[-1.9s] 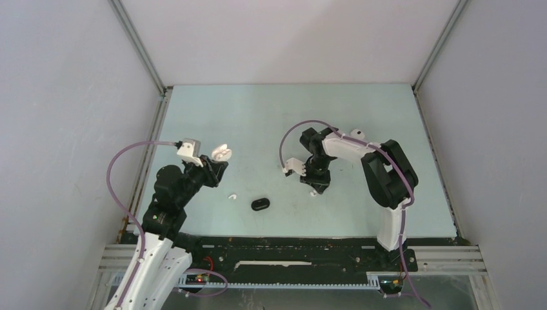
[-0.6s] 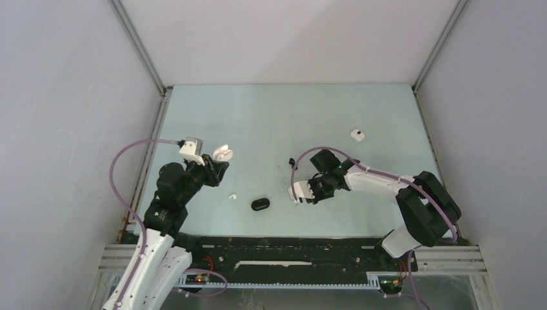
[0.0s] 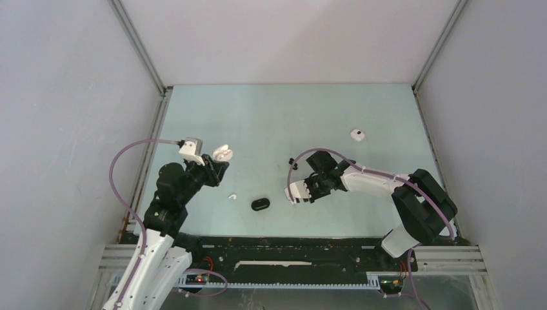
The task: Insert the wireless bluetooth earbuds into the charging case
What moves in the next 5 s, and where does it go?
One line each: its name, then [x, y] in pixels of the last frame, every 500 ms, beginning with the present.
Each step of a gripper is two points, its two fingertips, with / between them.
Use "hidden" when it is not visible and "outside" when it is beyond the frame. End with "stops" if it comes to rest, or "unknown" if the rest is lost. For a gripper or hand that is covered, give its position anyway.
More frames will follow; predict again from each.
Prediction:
white charging case: [222, 153] [231, 154] [252, 173] [273, 191] stops
white earbud: hidden hidden hidden [285, 188] [282, 192] [280, 194] stops
robot's left gripper: [223, 162]/[227, 163] [232, 162]/[235, 164] [260, 182]/[262, 186] [270, 197]/[271, 201] stops
robot's right gripper: [312, 193]/[311, 190] [312, 190]/[312, 190] [308, 194]/[308, 194] [288, 187]/[287, 187] [284, 196]/[284, 196] [281, 193]/[281, 193] [280, 193]/[280, 193] [278, 194]/[278, 193] [278, 197]/[278, 193] [300, 176]/[299, 169] [298, 148]/[297, 133]

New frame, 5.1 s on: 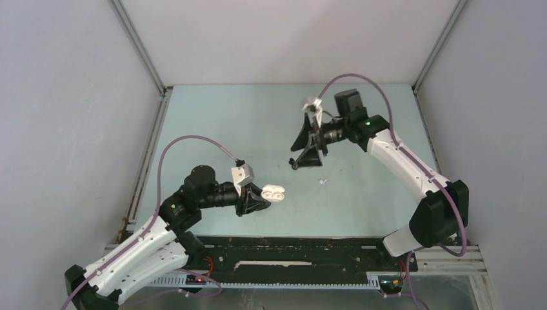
white charging case: [273, 193] [270, 188] [266, 180] [274, 164] [273, 165] [270, 169] [270, 169] hidden hidden hidden hidden
robot's left gripper: [270, 198]/[271, 202] [268, 194]/[270, 198] [263, 185]/[266, 188] [272, 163]/[275, 163] [271, 174]/[274, 173] [247, 174]/[258, 173] [219, 150]/[234, 150] [202, 152]/[226, 148] [201, 150]/[224, 144] stops
robot's right gripper: [292, 166]/[290, 150] [283, 201]/[277, 181] [311, 177]/[314, 156] [319, 174]/[326, 161] [320, 175]/[326, 161] [321, 175]/[327, 161] [305, 187]/[310, 170] [273, 209]/[272, 192] [268, 211]/[266, 194] [261, 190]/[263, 176] [256, 189]/[265, 174]

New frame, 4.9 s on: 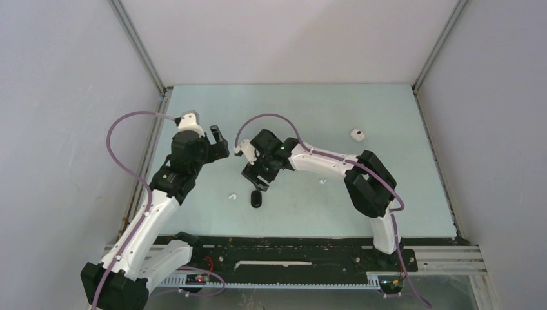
black charging case: [256, 199] [256, 199] hidden hidden hidden hidden [291, 180] [297, 176] [297, 178] stops
robot's left gripper: [202, 147]/[225, 142] [198, 152]/[222, 147] [203, 149]/[226, 144] [204, 149]/[227, 144] [205, 149]/[228, 144] [206, 149]/[229, 145] [220, 151]/[239, 147] [267, 169]/[273, 167] [288, 184]/[291, 183] [297, 182]/[299, 181] [299, 183]/[300, 183]
robot's right gripper: [258, 189]/[266, 174] [246, 193]/[256, 180] [257, 209]/[265, 194] [261, 205]/[267, 193] [258, 204]/[264, 193] [260, 198]/[265, 190] [279, 196]/[282, 187] [306, 180]/[310, 170] [306, 184]/[309, 174] stops

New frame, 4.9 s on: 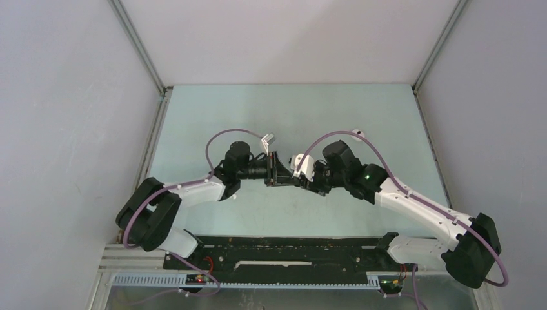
black charging case: [297, 179] [303, 194] [306, 201] stops
robot's left gripper: [298, 183]/[300, 182] [297, 187]/[299, 188] [299, 201]/[300, 203] [303, 204]/[304, 206] [304, 201]/[305, 205] [306, 204]/[307, 211] stops
robot's right gripper: [305, 187]/[307, 176] [310, 186]/[313, 171] [315, 198]/[313, 189] [309, 206]/[306, 199] [307, 203]/[306, 199] [308, 207]/[307, 201] [307, 206]/[306, 200] [307, 205]/[306, 199] [312, 193]/[311, 187] [314, 199]/[312, 189] [311, 205]/[310, 199]

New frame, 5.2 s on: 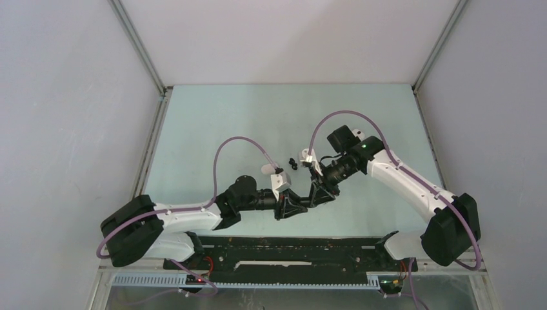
black charging case: [308, 202] [306, 200] [306, 200] [306, 200] [306, 200] [307, 199] [308, 198] [309, 198] [297, 185] [282, 188] [275, 185]
robot's left gripper: [307, 204]/[308, 209] [303, 203]/[305, 210] [303, 202]/[306, 210] [304, 202]/[306, 208] [305, 201]/[306, 205] [305, 200]/[307, 206] [306, 201]/[307, 205] [305, 203]/[305, 206] [294, 191]/[296, 194] [279, 195]/[281, 198] [273, 191]/[275, 194]
robot's right gripper: [310, 204]/[309, 199] [311, 201]/[311, 196] [311, 202]/[310, 197] [311, 202]/[310, 197] [311, 202]/[310, 197] [312, 200]/[311, 196] [312, 200]/[311, 194] [314, 189]/[314, 182] [332, 157]/[338, 150] [319, 147]/[323, 144] [297, 152]/[299, 150]

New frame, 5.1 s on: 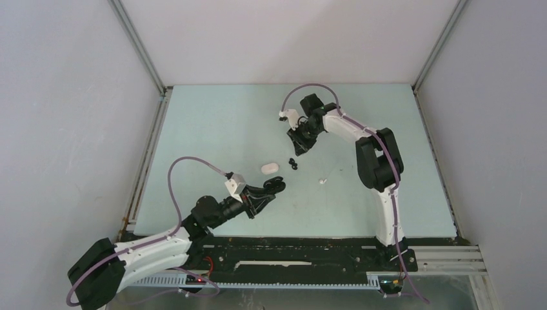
robot's right gripper: [297, 154]/[299, 152] [294, 161]/[297, 158] [294, 163]/[296, 160] [301, 163]/[303, 161] [300, 166]/[301, 164] [288, 162]/[289, 160] [291, 166]/[292, 164] [293, 164]/[294, 163] [294, 165]/[296, 163] [297, 164]/[300, 161] [300, 162]/[301, 162]

